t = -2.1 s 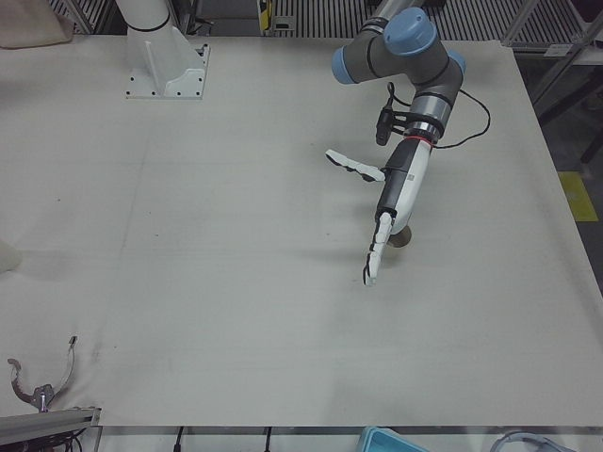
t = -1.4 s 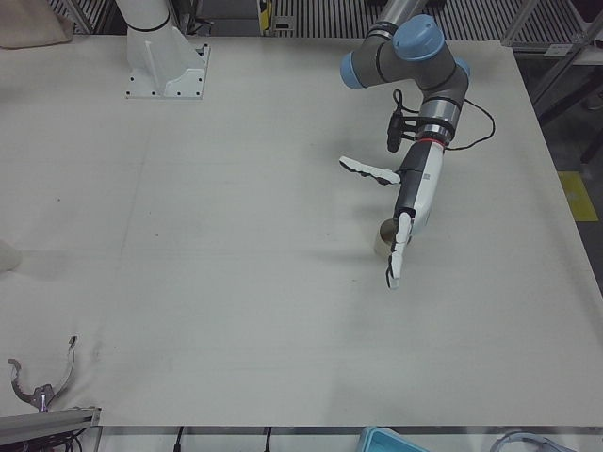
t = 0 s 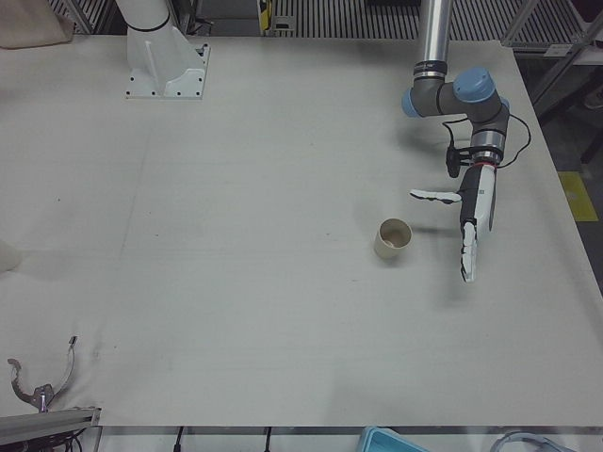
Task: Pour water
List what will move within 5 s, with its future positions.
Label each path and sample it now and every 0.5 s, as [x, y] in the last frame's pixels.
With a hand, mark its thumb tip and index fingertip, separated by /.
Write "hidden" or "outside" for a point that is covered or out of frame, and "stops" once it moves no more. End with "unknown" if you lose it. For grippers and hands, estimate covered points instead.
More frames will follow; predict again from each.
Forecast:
beige cup: [392, 238] [392, 238] [392, 238] [392, 238] [392, 238] [394, 238] [397, 238] [395, 236] [386, 234] [382, 232] [378, 229]
right robot hand: [411, 193]/[467, 281] [400, 198]/[450, 286] [389, 202]/[433, 292] [384, 204]/[425, 295] [379, 206]/[417, 298] [379, 212]/[409, 287] [380, 219]/[399, 268] [377, 224]/[389, 254] [367, 223]/[378, 252] [362, 222]/[374, 250] [358, 220]/[370, 249]

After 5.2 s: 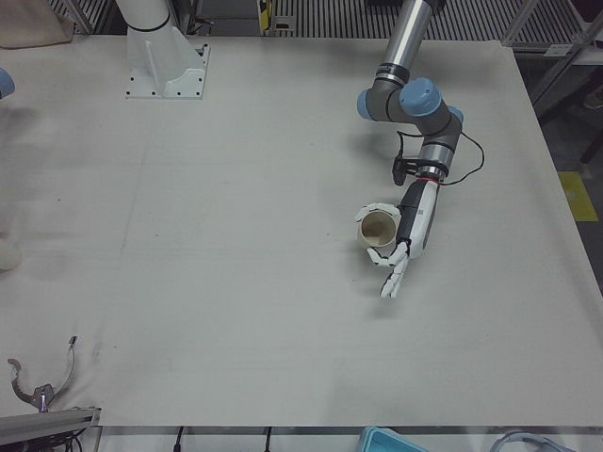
beige cup: [377, 229] [379, 228] [381, 227] [383, 227] [383, 227] [383, 227] [368, 223] [280, 218] [173, 213] [150, 203] [131, 194]
off-white cup: [4, 255] [4, 255] [4, 255] [4, 254] [6, 248] [7, 241] [4, 238] hidden hidden hidden hidden
right robot hand: [356, 219]/[368, 249] [359, 219]/[370, 248] [361, 218]/[372, 247] [363, 218]/[374, 247] [363, 218]/[375, 247] [363, 218]/[375, 247] [347, 213]/[359, 243] [264, 206]/[267, 242] [163, 198]/[156, 241] [143, 189]/[132, 231] [125, 179]/[112, 221]

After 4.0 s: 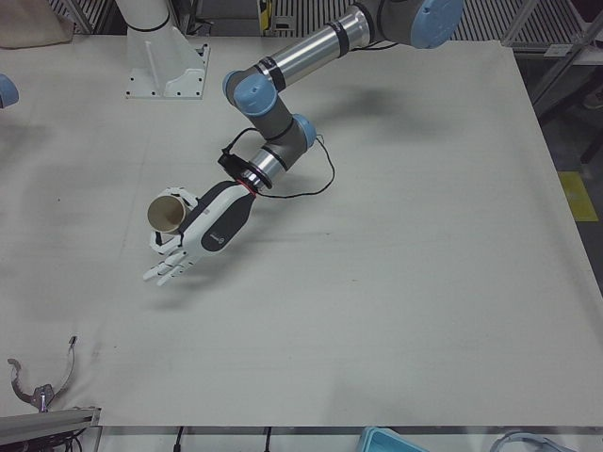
beige cup: [169, 213] [149, 203] [130, 193] [111, 184] [116, 187] [120, 191] [128, 195] [253, 231] [334, 235] [405, 233] [399, 232]
right robot hand: [159, 198]/[152, 241] [142, 188]/[132, 231] [125, 179]/[111, 220] [107, 170]/[91, 210] [111, 172]/[96, 216] [115, 175]/[100, 221] [122, 178]/[107, 228] [236, 217]/[240, 256] [313, 223]/[325, 257] [382, 225]/[400, 254] [377, 223]/[394, 251]

